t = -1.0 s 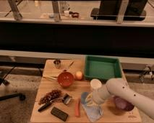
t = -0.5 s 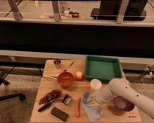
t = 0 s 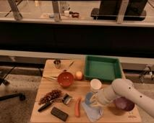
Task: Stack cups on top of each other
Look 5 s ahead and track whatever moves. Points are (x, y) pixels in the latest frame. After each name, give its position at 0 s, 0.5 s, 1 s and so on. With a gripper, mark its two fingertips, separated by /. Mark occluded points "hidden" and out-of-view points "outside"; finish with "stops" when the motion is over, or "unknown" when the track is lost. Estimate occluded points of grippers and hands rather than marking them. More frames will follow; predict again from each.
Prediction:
blue plastic cup: (92, 98) (95, 98) (97, 98) (98, 98) (99, 97) (100, 96) (100, 95) (100, 93) (101, 91) (101, 89) (101, 87)
robot's right gripper: (91, 103)/(91, 102) (93, 104)/(93, 102) (96, 104)/(96, 103) (97, 104)/(97, 103) (99, 103)/(99, 102) (99, 102)/(99, 100) (99, 100)/(99, 99) (101, 98)/(100, 97) (102, 96)/(102, 95) (101, 94)/(101, 93) (100, 91)/(100, 90)

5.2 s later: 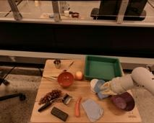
blue plastic cup: (100, 86) (102, 85) (102, 84) (101, 84) (99, 83) (97, 82) (97, 82) (97, 82) (97, 82) (97, 82) (97, 84)
robot's right gripper: (101, 91)/(101, 89) (102, 89)/(102, 88) (103, 89)/(103, 87) (102, 88)/(102, 87) (100, 87)/(100, 86) (98, 86)/(98, 85) (97, 86)/(97, 85) (97, 86)/(97, 85) (98, 86)/(97, 84) (98, 89)/(97, 82) (100, 94)/(97, 77)

